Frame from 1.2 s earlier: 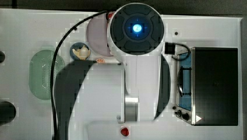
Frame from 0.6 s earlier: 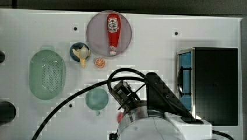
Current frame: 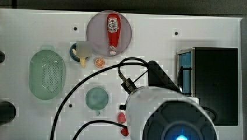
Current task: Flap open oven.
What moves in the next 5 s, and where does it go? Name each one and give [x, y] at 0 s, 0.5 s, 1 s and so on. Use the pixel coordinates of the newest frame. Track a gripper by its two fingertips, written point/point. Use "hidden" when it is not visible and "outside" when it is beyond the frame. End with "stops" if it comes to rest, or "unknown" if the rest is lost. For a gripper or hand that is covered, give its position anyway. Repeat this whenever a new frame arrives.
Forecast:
blue oven door with black handle: [185, 81] [185, 81] [185, 81] [185, 81] [185, 81] [185, 81] [185, 81] [184, 81] [179, 81] [171, 80] [165, 80]
gripper: [141, 101]/[135, 94] [150, 102]/[142, 97] [173, 96]/[165, 92] [190, 92]/[183, 90] [195, 88]/[189, 86] [192, 86]/[186, 85] [192, 86]/[186, 84] [190, 84]/[184, 84] [180, 83]/[174, 82] [163, 80]/[158, 80] [151, 83]/[147, 83]

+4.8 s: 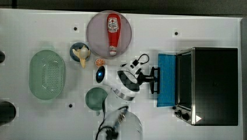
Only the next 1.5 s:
gripper: [155, 80]/[150, 81] [150, 83]/[146, 83] [150, 83]/[146, 82] [133, 72]/[129, 68]

